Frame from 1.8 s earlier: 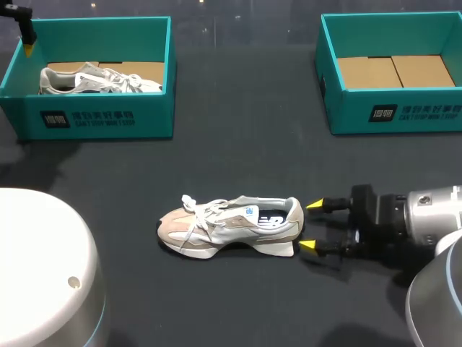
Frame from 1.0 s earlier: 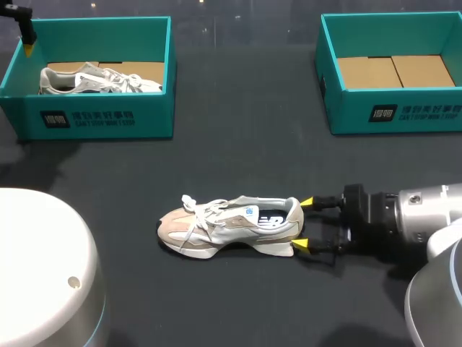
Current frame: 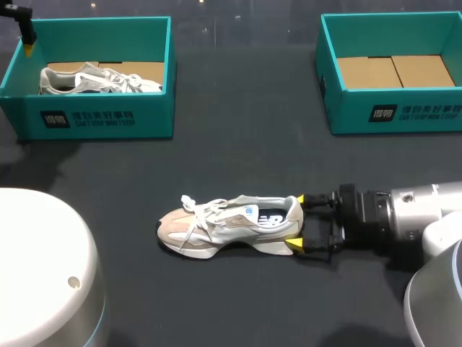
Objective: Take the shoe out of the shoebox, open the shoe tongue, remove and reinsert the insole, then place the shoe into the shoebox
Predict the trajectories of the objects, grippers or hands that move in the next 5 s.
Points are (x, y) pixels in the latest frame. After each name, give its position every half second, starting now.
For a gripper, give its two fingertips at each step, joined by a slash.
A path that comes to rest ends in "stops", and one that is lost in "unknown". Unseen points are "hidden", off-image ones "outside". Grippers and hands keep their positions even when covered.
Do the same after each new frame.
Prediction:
robot's left gripper: (25, 54)/outside (25, 54)/outside (25, 54)/outside (25, 54)/outside (25, 54)/outside (25, 54)/outside (25, 54)/outside (44, 71)/outside (51, 73)/(10, 87) (80, 85)/(57, 108) (91, 105)/(91, 132)
robot's right gripper: (286, 243)/(288, 211) (285, 241)/(287, 208) (282, 243)/(281, 209) (275, 243)/(273, 210) (270, 244)/(268, 211) stops

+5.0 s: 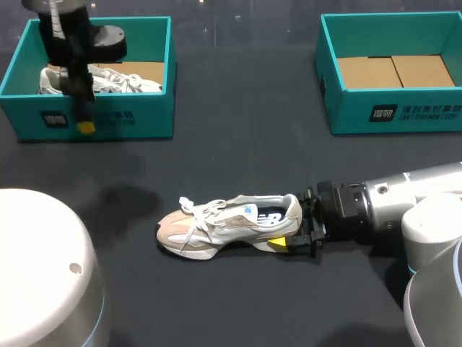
robot's left gripper: (91, 105)/(91, 132) (94, 122)/(119, 147) (126, 163)/(169, 176) (144, 179)/(192, 176) (168, 193)/(214, 189) (197, 203)/(242, 203) (213, 203)/(256, 202) (224, 207)/(264, 209) (213, 213)/(250, 220) (207, 209)/(244, 219) (219, 209)/(255, 223)

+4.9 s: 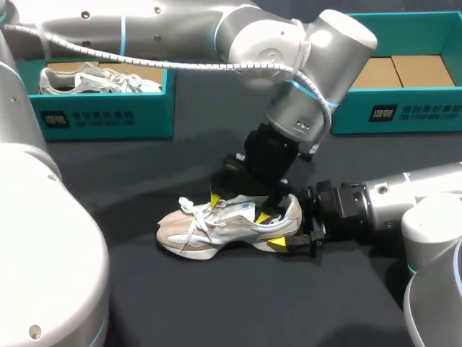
robot's left gripper: (215, 208)/(252, 222) (223, 206)/(249, 218) (229, 208)/(243, 215) (230, 208)/(231, 209) (219, 200)/(221, 200) (199, 197)/(216, 201) (219, 199)/(220, 199) (201, 193)/(202, 193) (173, 199)/(175, 199) (159, 215)/(162, 215) (149, 214)/(167, 216)

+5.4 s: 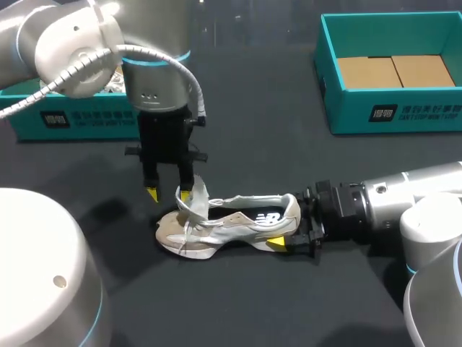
robot's left gripper: (161, 198)/(182, 200) (193, 184)/(206, 190) (213, 181)/(213, 181) (238, 185)/(238, 185) (249, 194)/(249, 194) (251, 205)/(251, 205) (254, 214)/(254, 214) (253, 225)/(253, 225) (250, 222)/(250, 235) (251, 222)/(252, 230) (250, 221)/(250, 222)

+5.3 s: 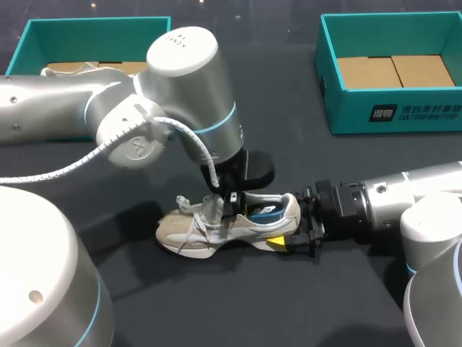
blue and black insole: (227, 220) (228, 218) (235, 211) (239, 210) (243, 212) (243, 212) (243, 212) (248, 207) (277, 187) (299, 172) (322, 146)
robot's left gripper: (243, 217)/(243, 218) (243, 215)/(242, 215) (256, 202)/(256, 202) (261, 197)/(261, 198) (264, 196)/(267, 220) (265, 199)/(271, 224) (271, 197)/(275, 211) (279, 199)/(279, 201) (309, 177)/(310, 179) (314, 175)/(315, 177) (364, 119)/(365, 121)

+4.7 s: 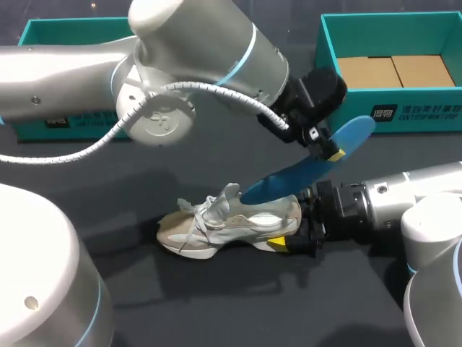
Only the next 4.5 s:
blue and black insole: (308, 166) (324, 139) (327, 94) (306, 76) (276, 73) (245, 71) (219, 72) (216, 88) (208, 103) (193, 120)
robot's left gripper: (339, 155)/(340, 157) (355, 121)/(356, 123) (357, 60)/(358, 61) (326, 52)/(326, 53) (286, 50)/(287, 51) (254, 38)/(255, 39) (231, 43)/(231, 44) (230, 64)/(230, 65) (223, 80)/(223, 81) (199, 98)/(199, 99)

